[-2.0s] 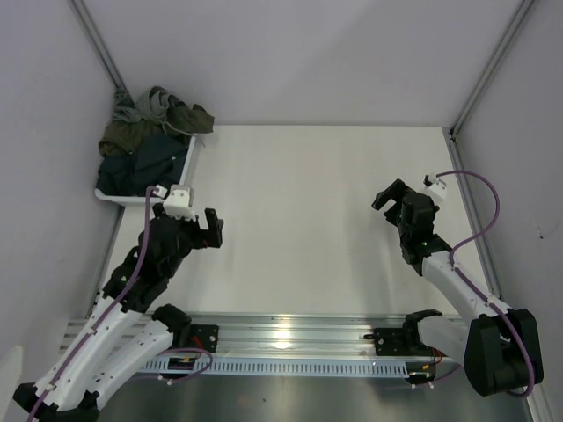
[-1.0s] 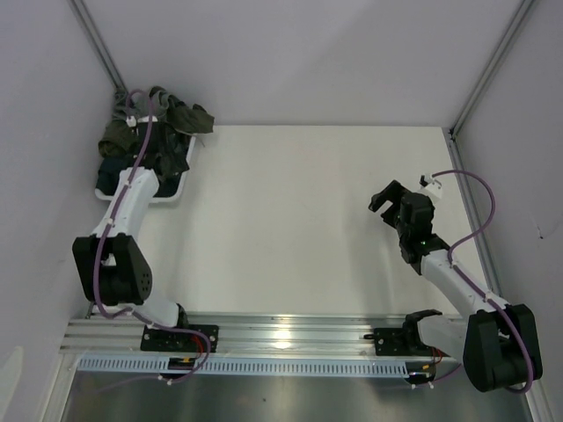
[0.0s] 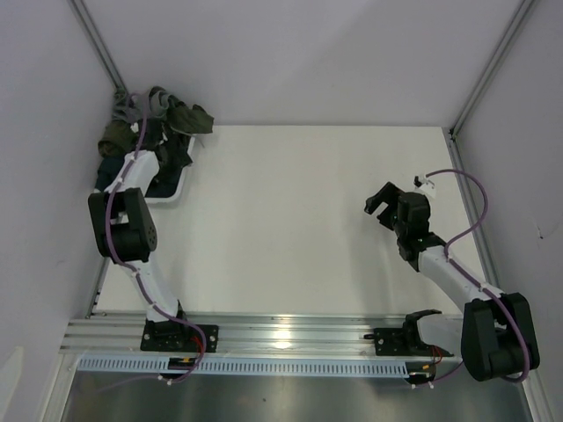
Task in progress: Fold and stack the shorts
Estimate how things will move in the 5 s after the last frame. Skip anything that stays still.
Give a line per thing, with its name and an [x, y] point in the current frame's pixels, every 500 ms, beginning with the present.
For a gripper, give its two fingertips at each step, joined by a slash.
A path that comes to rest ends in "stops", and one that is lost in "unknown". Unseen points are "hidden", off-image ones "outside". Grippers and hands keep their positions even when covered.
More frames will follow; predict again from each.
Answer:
dark navy shorts: [142, 168] [142, 168] [142, 168] [160, 179] [189, 198] [214, 223] [230, 258] [237, 274] [236, 276] stops
robot's left gripper: [170, 177]/[189, 165] [163, 173]/[174, 162] [171, 174]/[175, 170] [160, 150]/[160, 150] [165, 82]/[165, 82] [125, 98]/[125, 98] [215, 142]/[215, 142] [221, 155]/[221, 155] [207, 156]/[207, 156] [205, 161]/[205, 161] [204, 164]/[204, 164]
robot's right gripper: [369, 200]/[392, 214] [365, 203]/[388, 217] [365, 203]/[388, 217] [366, 201]/[389, 215] [366, 200]/[389, 214] [344, 200]/[366, 206] [336, 202]/[357, 201] [297, 232]/[313, 220] [280, 252]/[291, 244] [278, 272]/[292, 271] [273, 264]/[286, 267]

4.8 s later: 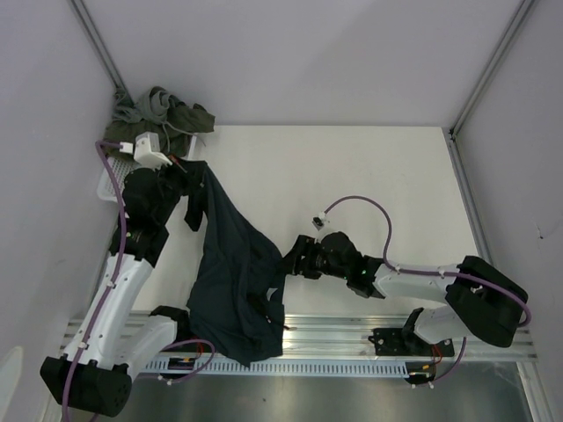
dark navy shorts: [236, 280] [236, 281] [238, 275] [253, 244] [274, 211] [268, 218] [274, 222] [291, 232] [300, 230] [292, 239] [300, 272]
robot's left gripper: [204, 162]/[204, 162] [202, 166]/[202, 166] [202, 169]/[202, 169] [189, 158]/[189, 158] [165, 157]/[165, 157] [154, 160]/[154, 160] [150, 161]/[150, 161] [139, 187]/[139, 187] [187, 161]/[187, 161] [140, 214]/[140, 214] [184, 191]/[184, 191]
robot's right gripper: [275, 265]/[289, 268] [271, 263]/[284, 267] [274, 253]/[274, 253] [318, 204]/[318, 204] [356, 184]/[356, 184] [373, 176]/[373, 176] [385, 177]/[385, 177] [396, 199]/[396, 199] [386, 171]/[386, 171] [398, 224]/[398, 224] [384, 230]/[384, 230]

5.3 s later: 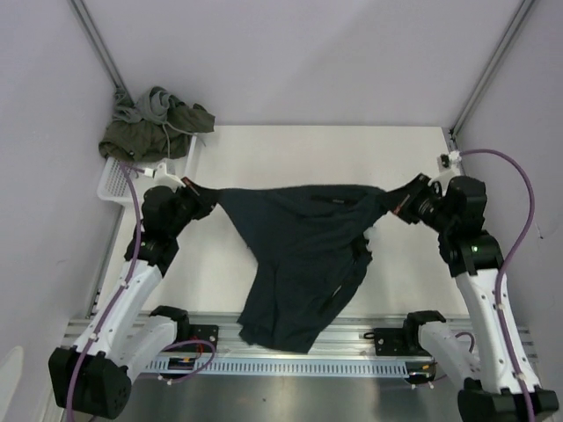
dark navy shorts: [304, 255] [317, 211] [291, 250] [296, 283] [309, 259] [323, 229] [331, 214] stops
robot's left gripper: [219, 191]/[219, 191] [207, 168]/[207, 168] [124, 205]/[124, 205] [209, 170]/[209, 170] [238, 189]/[238, 189] [240, 154]/[251, 145] [227, 147]/[249, 134] [221, 209]/[243, 198] [238, 249]/[264, 243] [242, 250]/[271, 255] [258, 262]/[287, 276]
robot's right gripper: [378, 195]/[378, 195] [405, 164]/[405, 164] [413, 231]/[413, 231] [395, 198]/[395, 198] [387, 198]/[387, 198] [391, 144]/[397, 160] [397, 147]/[409, 166] [400, 198]/[417, 218] [400, 226]/[410, 240] [401, 226]/[408, 238] [409, 239]/[409, 239]

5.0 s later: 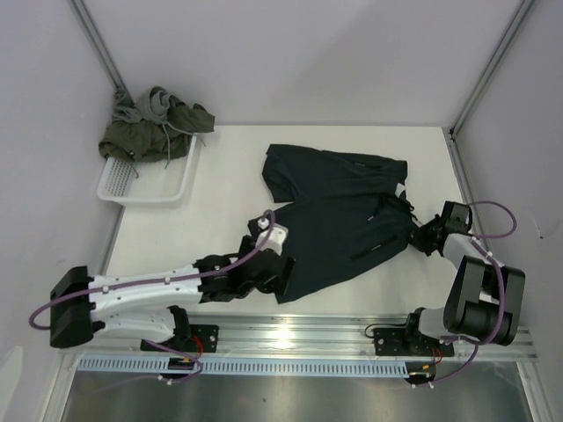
dark navy shorts: [333, 216] [335, 219] [335, 219] [337, 220] [341, 232] [341, 235] [343, 232] [344, 225] [344, 218] [346, 211] [345, 197]
robot's left gripper: [258, 262]/[287, 276] [282, 280]/[300, 301] [278, 285]/[292, 304] [285, 296]/[285, 297] [291, 305]/[291, 305] [287, 284]/[287, 284] [284, 285]/[284, 285] [287, 314]/[287, 314] [281, 208]/[281, 208] [282, 176]/[282, 176] [288, 155]/[288, 155]
robot's right gripper: [409, 239]/[409, 239] [409, 244]/[409, 244] [410, 243]/[410, 243] [413, 243]/[413, 243] [422, 257]/[422, 257] [427, 255]/[427, 255] [429, 255]/[429, 255] [431, 262]/[431, 262] [436, 230]/[436, 230] [437, 198]/[437, 198] [422, 177]/[422, 177]

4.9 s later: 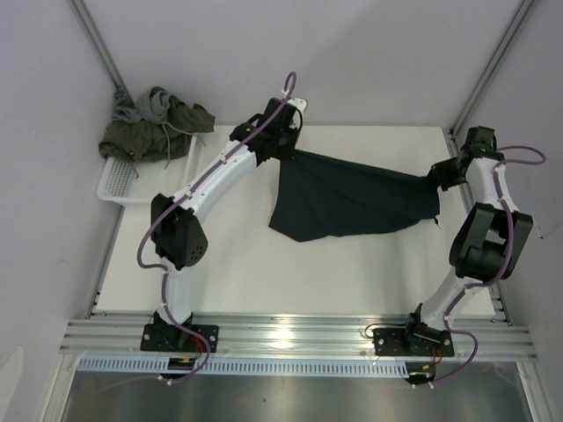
dark navy shorts: [346, 196] [344, 200] [344, 200] [343, 199] [340, 199] [313, 199] [310, 199] stops
robot's left gripper: [288, 153]/[288, 153] [263, 157]/[289, 164] [277, 164]/[305, 173] [283, 174]/[310, 185] [281, 181]/[307, 191] [292, 186]/[318, 199] [308, 190]/[332, 204] [336, 181]/[361, 194] [338, 196]/[361, 205] [339, 203]/[361, 211] [340, 203]/[361, 212]
robot's right gripper: [428, 181]/[428, 181] [410, 152]/[422, 175] [423, 190]/[437, 214] [416, 195]/[429, 218] [413, 199]/[416, 204] [370, 214]/[388, 232] [384, 216]/[404, 234] [385, 202]/[399, 218] [382, 194]/[394, 208] [377, 204]/[384, 212] [377, 203]/[379, 204]

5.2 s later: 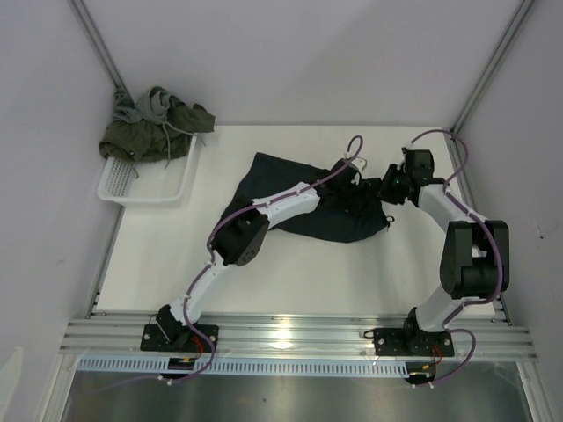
dark navy shorts: [306, 200] [306, 201] [305, 203] [302, 204] [301, 198] [300, 199] [299, 206] [297, 213] stops
robot's left gripper: [340, 203]/[362, 212] [339, 204]/[361, 213] [336, 206]/[357, 215] [335, 207]/[357, 216] [334, 208]/[356, 217] [317, 215]/[339, 226] [319, 239]/[341, 258] [328, 243]/[351, 266] [343, 252]/[365, 277] [335, 251]/[356, 271] [339, 260]/[343, 263]
robot's right gripper: [374, 195]/[378, 197] [385, 203]/[404, 218] [382, 197]/[393, 213] [372, 192]/[383, 206] [368, 216]/[376, 224] [373, 230]/[374, 230] [367, 232]/[368, 232] [361, 248]/[362, 248] stops

